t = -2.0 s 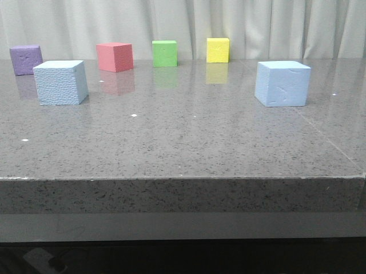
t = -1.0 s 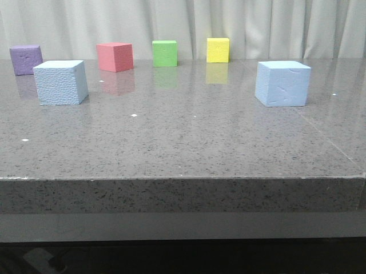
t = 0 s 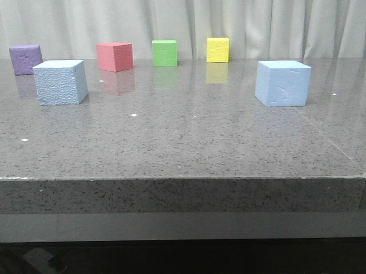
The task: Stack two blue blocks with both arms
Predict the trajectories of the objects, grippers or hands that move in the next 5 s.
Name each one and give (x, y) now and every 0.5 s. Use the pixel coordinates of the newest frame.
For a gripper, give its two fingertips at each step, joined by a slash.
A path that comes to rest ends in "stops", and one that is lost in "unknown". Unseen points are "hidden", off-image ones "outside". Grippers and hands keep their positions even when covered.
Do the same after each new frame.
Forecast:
smooth light blue block: (283, 83) (283, 83) (283, 83) (283, 83) (283, 83) (283, 83) (283, 83) (283, 83) (284, 80) (222, 61) (193, 85)
robot's right gripper: outside outside outside outside outside outside (278, 28)/(325, 29) (257, 65)/(298, 67) (260, 74)/(292, 75) (200, 50)/(233, 53) (169, 75)/(208, 80)

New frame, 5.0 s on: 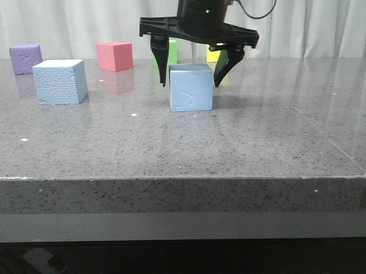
textured light blue block: (61, 82) (61, 82) (61, 82) (61, 82) (61, 82) (61, 82) (61, 82) (61, 82) (61, 82) (66, 76) (92, 41)
robot's left gripper: outside outside outside outside outside outside outside (13, 12)/(53, 16) (40, 63)/(77, 65) (48, 90)/(80, 92) (70, 69)/(94, 72)
robot's right gripper: (168, 75)/(208, 80) (175, 24)/(220, 29) outside outside outside stops

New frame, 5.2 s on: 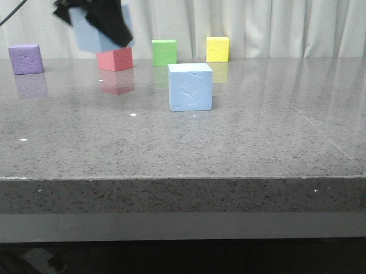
textured light blue block: (102, 28) (165, 8) (190, 29) (190, 46) stops
robot's left gripper: (97, 41)/(114, 43) (169, 3)/(175, 14) (188, 32)/(192, 45) (186, 47)/(189, 61) (186, 39)/(191, 58) outside/(189, 2) outside outside outside outside outside

